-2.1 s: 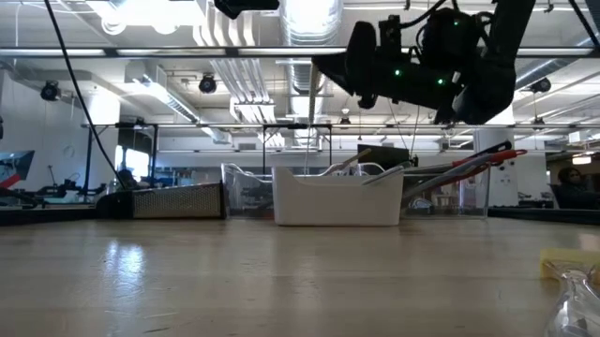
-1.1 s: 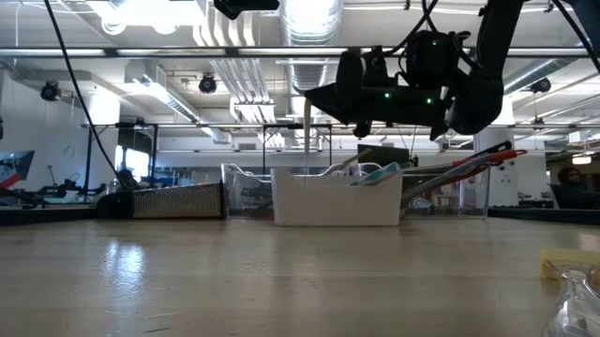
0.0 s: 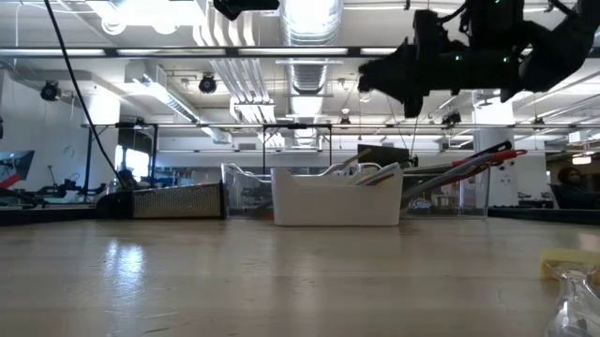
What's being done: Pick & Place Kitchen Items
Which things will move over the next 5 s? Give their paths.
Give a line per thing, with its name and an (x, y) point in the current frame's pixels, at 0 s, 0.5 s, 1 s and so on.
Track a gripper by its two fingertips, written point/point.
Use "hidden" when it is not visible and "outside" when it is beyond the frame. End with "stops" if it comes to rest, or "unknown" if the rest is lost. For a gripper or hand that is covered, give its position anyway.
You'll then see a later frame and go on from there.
yellow sponge brush with clear handle: (574, 294) (574, 294) (574, 294) (574, 294) (577, 205) (496, 209) (403, 228) (435, 72) (437, 5) hidden hidden
robot's left gripper: (277, 6)/outside (266, 22)/(255, 1) (266, 23)/(256, 2) (267, 23)/(256, 2) (267, 23)/(256, 3) (267, 23)/(256, 3) (266, 23)/(255, 3) (255, 37)/(242, 17) outside outside outside
robot's right gripper: (357, 74)/(358, 82) outside outside/(526, 8) (592, 64)/(529, 97) outside/(568, 261) (586, 300)/(508, 268) (528, 299)/(524, 297) (493, 88)/(491, 89) (417, 0)/(417, 1) outside outside

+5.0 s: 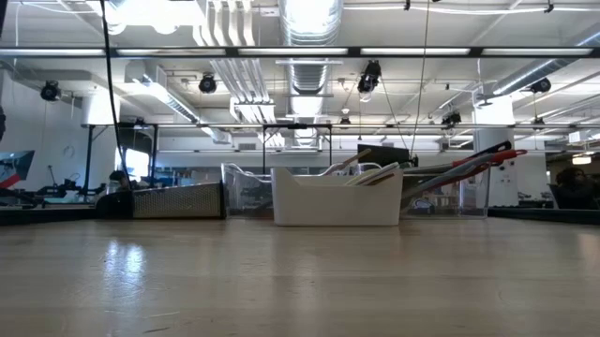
yellow sponge brush with clear handle: hidden hidden hidden (309, 52) (283, 123) (271, 171) (273, 180) (275, 186) (279, 198) stops
robot's left gripper: outside outside outside (312, 14)/(312, 14) (301, 115)/(301, 115) (286, 167)/(286, 167) (284, 177)/(284, 177) (289, 175)/(288, 176) (291, 143)/(288, 147) (297, 53)/(296, 41) (253, 19)/(250, 1)
robot's right gripper: outside outside outside outside/(414, 16) (421, 24)/(422, 36) (427, 44)/(427, 54) (427, 46)/(427, 55) (427, 46)/(428, 55) (427, 45)/(428, 55) (433, 24)/(432, 30) outside

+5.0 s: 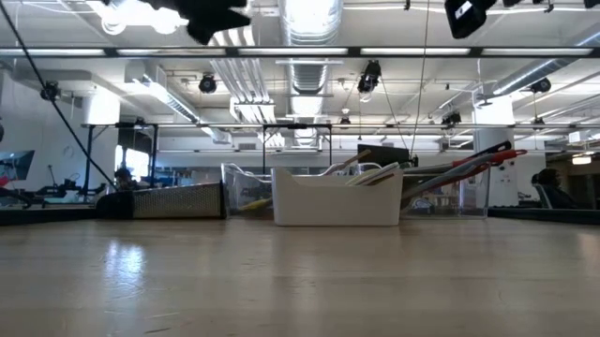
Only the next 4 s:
robot's left gripper: (253, 19)/(250, 1) (204, 24)/(198, 10) (192, 86)/(185, 79) (161, 160)/(146, 160) (160, 106)/(146, 100) (159, 98)/(144, 91) stops
robot's right gripper: outside outside (512, 17)/(511, 17) (495, 66)/(495, 66) (493, 71)/(493, 71) (476, 82)/(476, 82) (476, 82)/(476, 82) (475, 91)/(474, 91) (474, 95)/(474, 95)

